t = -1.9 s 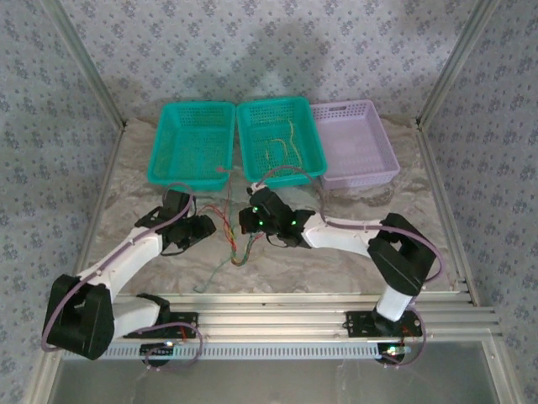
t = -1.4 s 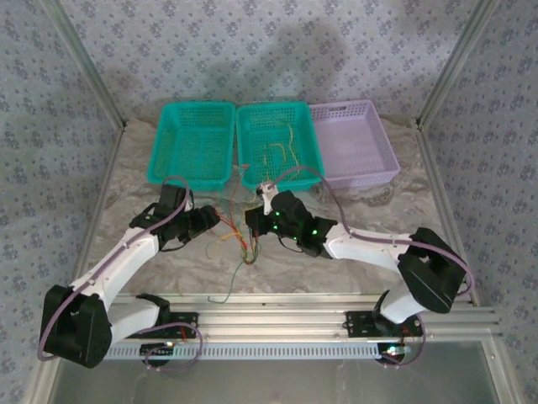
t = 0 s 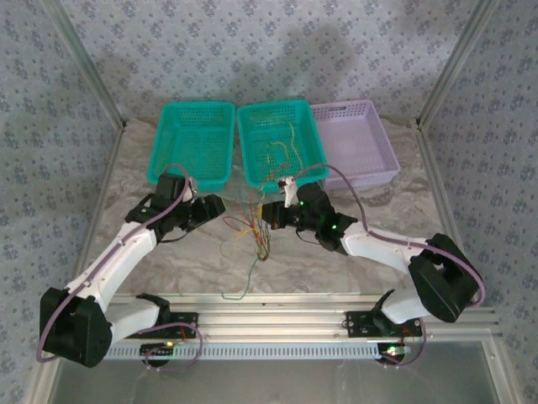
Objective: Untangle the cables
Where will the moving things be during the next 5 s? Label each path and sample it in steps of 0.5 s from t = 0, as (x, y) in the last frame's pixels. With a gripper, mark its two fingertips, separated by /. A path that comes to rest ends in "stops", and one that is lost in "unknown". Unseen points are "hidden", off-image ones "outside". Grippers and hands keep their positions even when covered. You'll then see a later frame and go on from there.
tangled multicolour cable bundle: (255, 230) (255, 232) (254, 232) (252, 234) (250, 235) (245, 235) (250, 232) (254, 222) (268, 207) (290, 206) (303, 210)
twisted yellow and green cable: (253, 230) (253, 233) (253, 234) (250, 236) (248, 237) (244, 237) (249, 234) (254, 222) (268, 204) (288, 200) (303, 202)
robot's left gripper: (205, 218)/(222, 208) (224, 213)/(240, 204) (233, 211)/(244, 205) (236, 209)/(239, 207) (218, 204)/(237, 196) (213, 200)/(227, 193) (220, 192)/(220, 192) (211, 181)/(211, 181) (193, 176)/(193, 176) (197, 176)/(197, 176) (190, 177)/(190, 177)
robot's right gripper: (259, 209)/(260, 209) (255, 213)/(255, 213) (253, 214)/(253, 214) (250, 216)/(250, 216) (249, 217)/(249, 217) (244, 220)/(244, 219) (244, 221)/(244, 221) (270, 202)/(270, 202) (300, 198)/(300, 198) (329, 195)/(329, 195) (349, 201)/(349, 202)

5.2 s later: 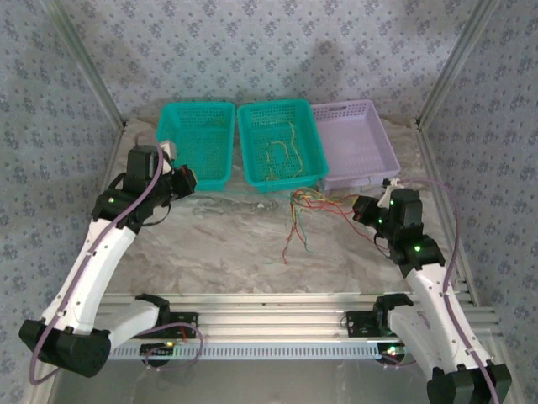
tangled multicolour cable bundle: (308, 213) (304, 214) (265, 219) (232, 223) (229, 229) (233, 233) (237, 232) (236, 232) (240, 232) (275, 211) (293, 206)
twisted yellow and green cable: (308, 203) (305, 203) (268, 211) (236, 217) (229, 221) (231, 226) (234, 226) (233, 226) (239, 226) (277, 201) (302, 194)
robot's left gripper: (188, 177)/(189, 177) (185, 177)/(185, 177) (171, 175)/(171, 175) (186, 177)/(186, 177) (188, 177)/(188, 177) (189, 179)/(189, 179) (189, 178)/(189, 178) (189, 177)/(189, 176) (192, 179)/(192, 179) (180, 181)/(180, 180) (178, 182)/(178, 182)
robot's right gripper: (359, 201)/(359, 201) (359, 202)/(359, 202) (348, 206)/(361, 212) (269, 214)/(283, 212) (247, 214)/(259, 213) (246, 218)/(258, 219) (260, 226)/(272, 226) (249, 219)/(260, 220) (256, 216)/(259, 217) (302, 193)/(302, 193) (335, 193)/(335, 193)

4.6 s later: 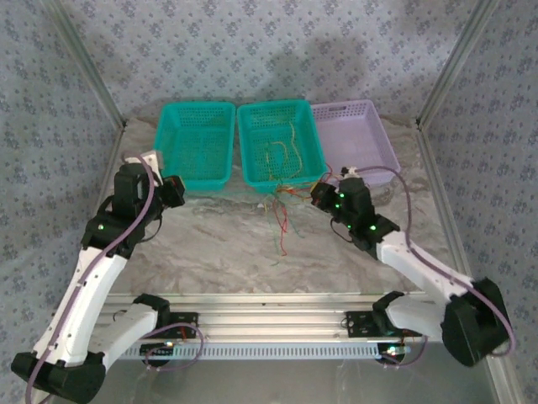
tangled multicolour cable bundle: (283, 206) (296, 205) (308, 205) (315, 206) (313, 208) (314, 206) (325, 193) (314, 188) (303, 200) (292, 213) (281, 226)
twisted yellow and green cable: (287, 194) (305, 194) (324, 194) (329, 197) (319, 206) (314, 210) (324, 200) (312, 194) (304, 203) (296, 212) (288, 221)
robot's left gripper: (176, 181)/(176, 181) (178, 181)/(178, 180) (187, 179)/(187, 179) (188, 179)/(189, 179) (183, 191)/(184, 191) (182, 191)/(183, 191) (177, 191)/(178, 191) (161, 191)/(162, 191) (172, 197)/(189, 192) (222, 201)/(245, 200) (256, 215)/(276, 217)
robot's right gripper: (315, 188)/(316, 188) (339, 194)/(339, 195) (363, 194)/(363, 194) (368, 197)/(369, 197) (388, 201)/(388, 201) (404, 199)/(404, 200) (426, 174)/(426, 174) (397, 163)/(398, 163) (360, 185)/(360, 185) (336, 188)/(336, 188) (324, 186)/(324, 186)

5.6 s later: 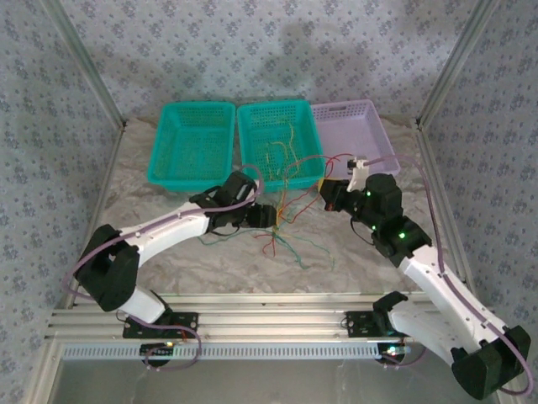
tangled multicolour cable bundle: (282, 221) (288, 221) (289, 222) (292, 217) (294, 213) (296, 209) (297, 210) (297, 210) (297, 217) (285, 231) (264, 241)
twisted yellow and green cable: (287, 219) (291, 216) (289, 217) (283, 210) (276, 203) (269, 196) (263, 192) (256, 188) (263, 192) (256, 209) (234, 223)
robot's left gripper: (259, 218)/(274, 218) (272, 219)/(281, 218) (277, 222)/(282, 221) (261, 218)/(261, 218) (221, 208)/(221, 208) (197, 195)/(197, 195) (181, 194)/(181, 194) (170, 186)/(170, 186) (185, 185)/(185, 185) (195, 184)/(195, 184) (188, 181)/(188, 181)
robot's right gripper: (321, 181)/(321, 181) (316, 179)/(316, 179) (311, 178)/(311, 178) (332, 175)/(333, 176) (372, 173)/(372, 173) (386, 182)/(387, 182) (402, 191)/(402, 191) (405, 198)/(405, 198) (354, 188)/(366, 193) (310, 186)/(324, 188) (305, 205)/(320, 206)

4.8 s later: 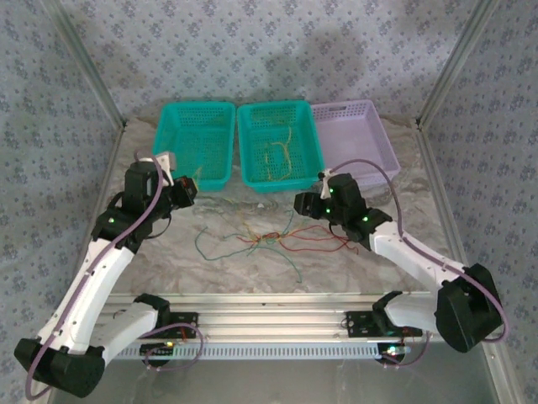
tangled multicolour cable bundle: (273, 241) (251, 241) (239, 241) (243, 239) (262, 238) (304, 238) (319, 240) (303, 247) (278, 257) (284, 250) (282, 239)
twisted yellow and green cable: (242, 222) (222, 224) (211, 224) (215, 222) (238, 217) (290, 206) (315, 203) (310, 204) (292, 197) (295, 173) (295, 159)
robot's left gripper: (193, 184)/(193, 184) (180, 167)/(180, 167) (187, 165)/(187, 165) (192, 168)/(192, 168) (181, 170)/(181, 170) (170, 175)/(170, 175) (145, 168)/(145, 168) (193, 177)/(211, 171) (239, 185)/(257, 183) (251, 207)/(268, 208) (261, 215)/(277, 216)
robot's right gripper: (297, 199)/(311, 201) (308, 210)/(323, 212) (279, 213)/(294, 214) (264, 219)/(272, 219) (311, 200)/(311, 200) (377, 200)/(377, 200) (401, 212)/(401, 212) (342, 169)/(342, 169) (313, 164)/(313, 164) (318, 132)/(318, 132) (317, 124)/(317, 124)

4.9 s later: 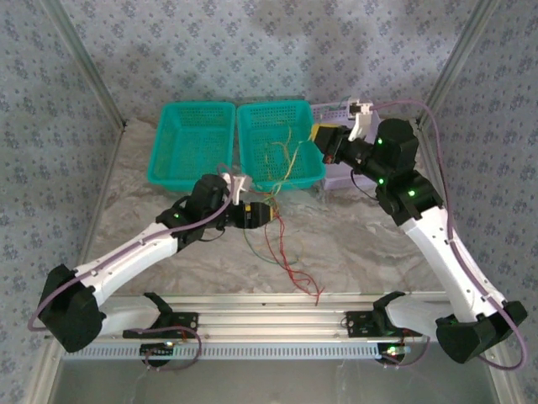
tangled multicolour cable bundle: (280, 242) (282, 234) (279, 231) (277, 229) (271, 232) (266, 234) (263, 234) stops
twisted yellow and green cable: (293, 163) (300, 150) (307, 146) (317, 143) (331, 140) (331, 103) (316, 95) (290, 136) (288, 155) (286, 163) (286, 170)
teal plastic basket: (281, 144) (281, 144) (281, 144) (281, 144) (281, 144) (281, 144) (281, 144) (281, 144) (281, 144) (279, 150) (279, 159)
yellow cable: (282, 155) (282, 155) (282, 155) (282, 155) (282, 155) (282, 155) (282, 155) (282, 155) (282, 155) (280, 161) (280, 168)
robot's left gripper: (256, 212)/(272, 212) (268, 218)/(285, 224) (271, 213)/(283, 217) (277, 214)/(277, 214) (264, 218)/(264, 218) (249, 226)/(249, 226) (244, 226)/(244, 226) stops
robot's right gripper: (314, 128)/(314, 128) (324, 116)/(324, 116) (333, 115)/(334, 116) (348, 109)/(348, 109) (374, 106)/(374, 106) (416, 81)/(416, 81) (359, 61)/(359, 61) (309, 83)/(309, 83) (288, 117)/(288, 117) (279, 141)/(279, 141) (273, 144)/(287, 141)

